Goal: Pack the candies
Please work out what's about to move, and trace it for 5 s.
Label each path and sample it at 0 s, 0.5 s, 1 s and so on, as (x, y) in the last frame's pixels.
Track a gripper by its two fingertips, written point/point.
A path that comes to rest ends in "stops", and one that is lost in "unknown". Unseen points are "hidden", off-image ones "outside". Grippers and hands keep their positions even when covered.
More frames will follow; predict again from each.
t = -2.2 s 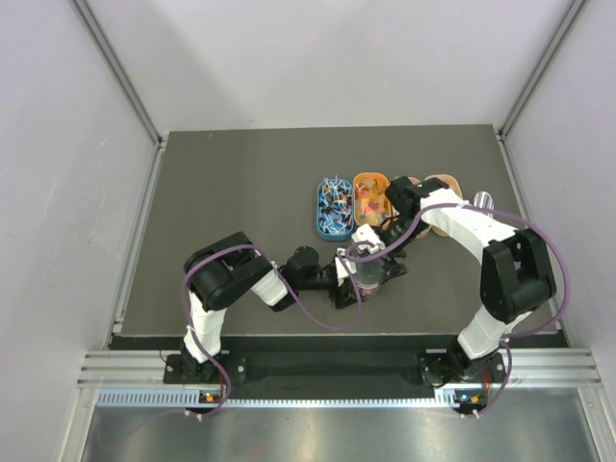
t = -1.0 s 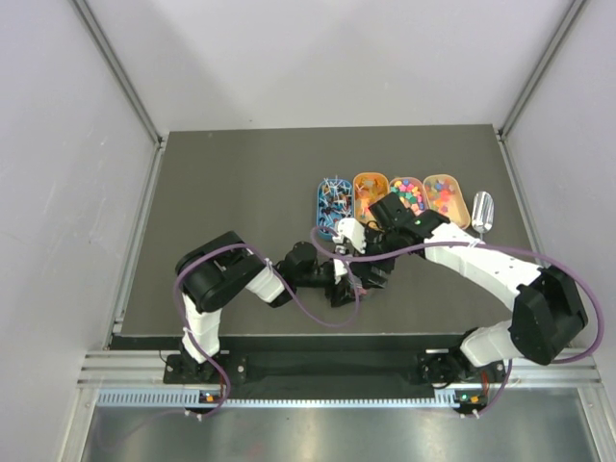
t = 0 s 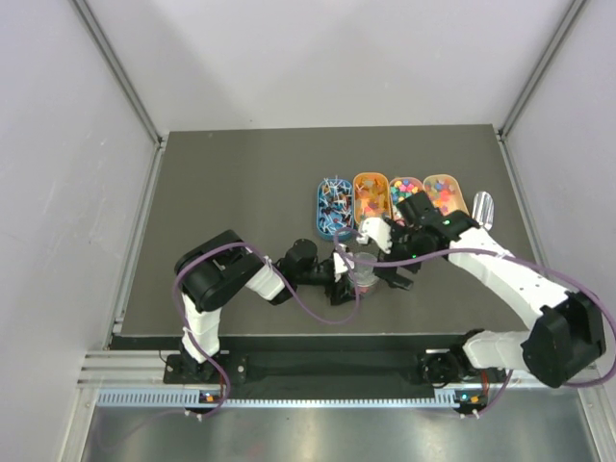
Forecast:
robot's right gripper: (391, 284)/(397, 252) (388, 262)/(373, 231) (383, 270)/(359, 242) (379, 275)/(354, 249) (380, 278)/(354, 254) (379, 278)/(353, 253) (377, 276)/(354, 255) (375, 278)/(354, 256) (371, 279)/(356, 255) (368, 282)/(360, 257) (364, 283)/(362, 258)

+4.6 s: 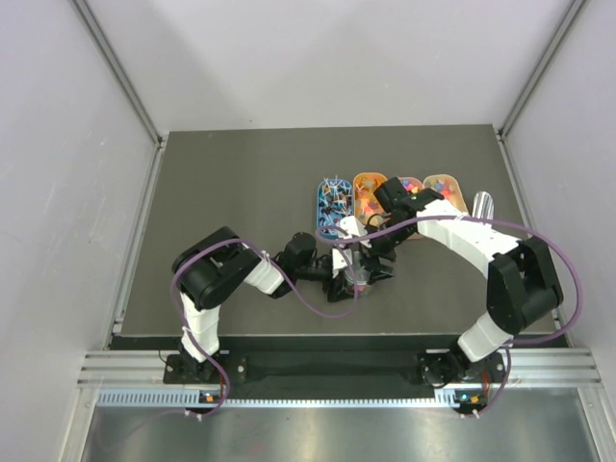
robot's right gripper: (367, 282)/(361, 257) (362, 283)/(363, 258) (356, 280)/(361, 257) (355, 279)/(361, 256) (363, 286)/(364, 256) (394, 272)/(385, 241) (378, 268)/(355, 242) (373, 274)/(346, 250) (366, 268)/(350, 253) (371, 281)/(348, 255) (365, 271)/(343, 246)

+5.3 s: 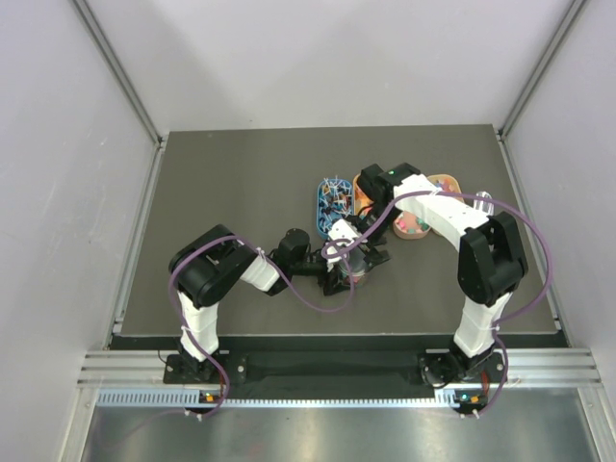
robot's right gripper: (365, 271)/(344, 247) (363, 270)/(344, 248) (361, 272)/(347, 247) (356, 272)/(351, 246) (352, 270)/(353, 245) (352, 270)/(356, 245) (364, 266)/(364, 236) (371, 258)/(353, 229) (369, 269)/(346, 243) (368, 270)/(346, 245) (365, 272)/(349, 247)

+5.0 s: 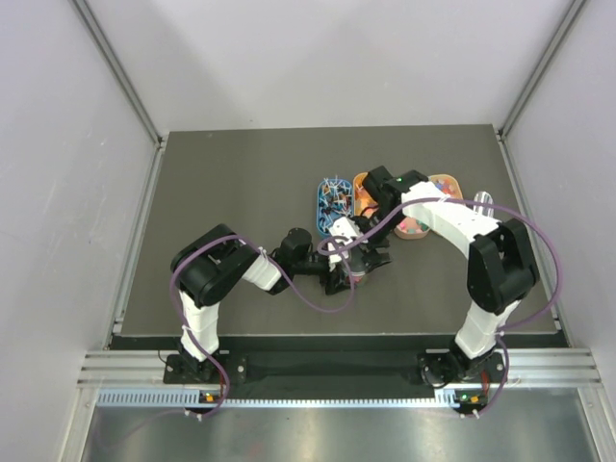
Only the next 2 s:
robot's left gripper: (352, 260)/(356, 286) (353, 262)/(356, 288) (348, 263)/(352, 292) (332, 261)/(338, 290) (264, 203)/(291, 218)
robot's right gripper: (365, 272)/(349, 247) (362, 275)/(351, 249) (360, 281)/(348, 252) (374, 256)/(367, 226) (425, 227)/(447, 207)

